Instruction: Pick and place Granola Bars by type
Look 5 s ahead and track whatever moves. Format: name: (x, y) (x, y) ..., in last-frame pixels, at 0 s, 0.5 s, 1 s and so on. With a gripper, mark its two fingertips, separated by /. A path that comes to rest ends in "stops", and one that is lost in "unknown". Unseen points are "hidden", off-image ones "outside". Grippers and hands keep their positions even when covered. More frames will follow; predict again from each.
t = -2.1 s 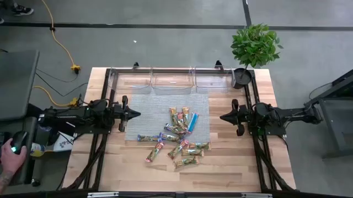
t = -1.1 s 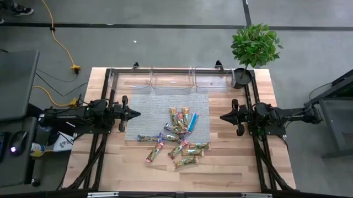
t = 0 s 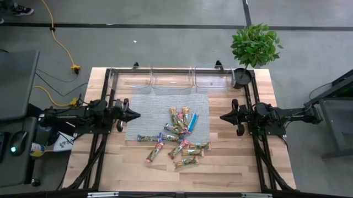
robot's left gripper: (141, 115)/(141, 116) (141, 112)/(141, 113) (139, 100)/(139, 100) (144, 115)/(144, 116) (144, 128)/(143, 132) (148, 130)/(146, 139) (151, 133)/(150, 141) (152, 132)/(151, 141) (152, 133)/(152, 138) (153, 132)/(153, 133) (140, 87)/(141, 88)
robot's right gripper: (220, 118)/(220, 118) (220, 118)/(220, 118) (222, 114)/(222, 114) (227, 103)/(227, 103) (221, 105)/(221, 104) (217, 110)/(217, 107) stops

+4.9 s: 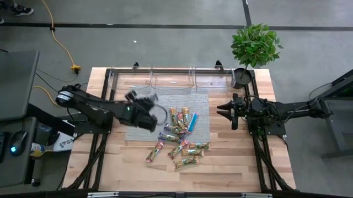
robot's left gripper: (146, 97)/(147, 98) (119, 67)/(121, 67) (122, 69)/(124, 69) (124, 75)/(126, 75) (124, 77)/(127, 77) (150, 89)/(152, 92) (162, 122)/(161, 127) (170, 133)/(168, 138) (172, 134)/(169, 141) stops

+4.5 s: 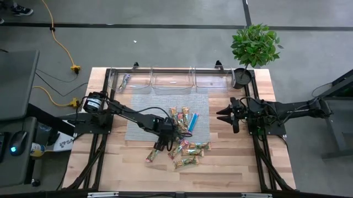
granola bar with dark blue ends: (170, 137) (171, 133) (172, 129) (163, 104) (136, 78) hidden hidden (135, 83) hidden (135, 83) (135, 83)
robot's left gripper: (172, 134)/(169, 141) (171, 136)/(168, 142) (173, 134)/(172, 136) (162, 90)/(163, 91) (133, 67)/(135, 68) (129, 83)/(130, 83) (131, 82)/(135, 83) (141, 71)/(146, 73) (162, 98)/(161, 106) (170, 125)/(166, 131) (173, 126)/(170, 132)

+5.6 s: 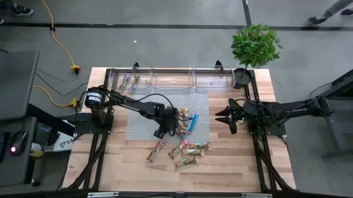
granola bar with dark blue ends: (174, 130) (174, 130) (173, 131) (172, 132) (171, 132) (171, 131) (170, 131) (167, 130) (167, 130) (164, 130) (165, 125)
granola bar with orange ends: (174, 117) (174, 117) hidden hidden hidden hidden hidden (170, 117) (170, 117) (167, 117) (166, 117)
robot's left gripper: (172, 125)/(169, 131) (171, 126)/(169, 131) (170, 125)/(169, 128) (165, 125)/(164, 128) (165, 128)/(164, 131) (165, 127)/(164, 130) (163, 127)/(162, 130) (160, 127)/(159, 130) (161, 126)/(159, 130) (156, 125)/(155, 130) (155, 125)/(154, 128)

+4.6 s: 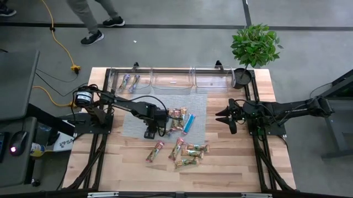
granola bar with dark blue ends: (163, 130) (165, 124) (167, 118) (160, 95) hidden (138, 83) (141, 84) stops
robot's left gripper: (155, 124)/(154, 129) (155, 127)/(155, 128) (161, 121)/(161, 123) (155, 84)/(156, 84) (137, 73)/(138, 73) (135, 85)/(136, 85) (141, 84)/(146, 85) (144, 73)/(148, 75) (145, 85)/(146, 89) (149, 102)/(151, 106) (148, 102)/(149, 106)
robot's right gripper: (215, 119)/(215, 116) (215, 119)/(215, 116) (216, 120)/(216, 116) (216, 120)/(216, 116) (216, 119)/(216, 115) (216, 118)/(216, 114) (216, 118)/(216, 114) (216, 118)/(216, 115) (215, 117)/(215, 113) (211, 110)/(211, 105) (205, 127)/(202, 122)

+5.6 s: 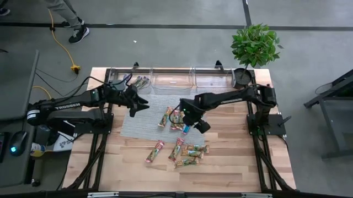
light blue snack bar: (188, 124) (188, 124) (188, 124) (188, 124) (188, 128) (183, 128) (177, 120) (171, 108) (166, 94) (170, 76) (175, 64)
robot's right gripper: (194, 128)/(188, 121) (189, 124)/(184, 118) (193, 127)/(188, 120) (191, 127)/(188, 121) (189, 130)/(188, 127) (184, 130)/(183, 130) (179, 122)/(177, 121) (170, 106)/(168, 105) (165, 93)/(164, 92) (166, 75)/(167, 73) (180, 71)/(182, 70)

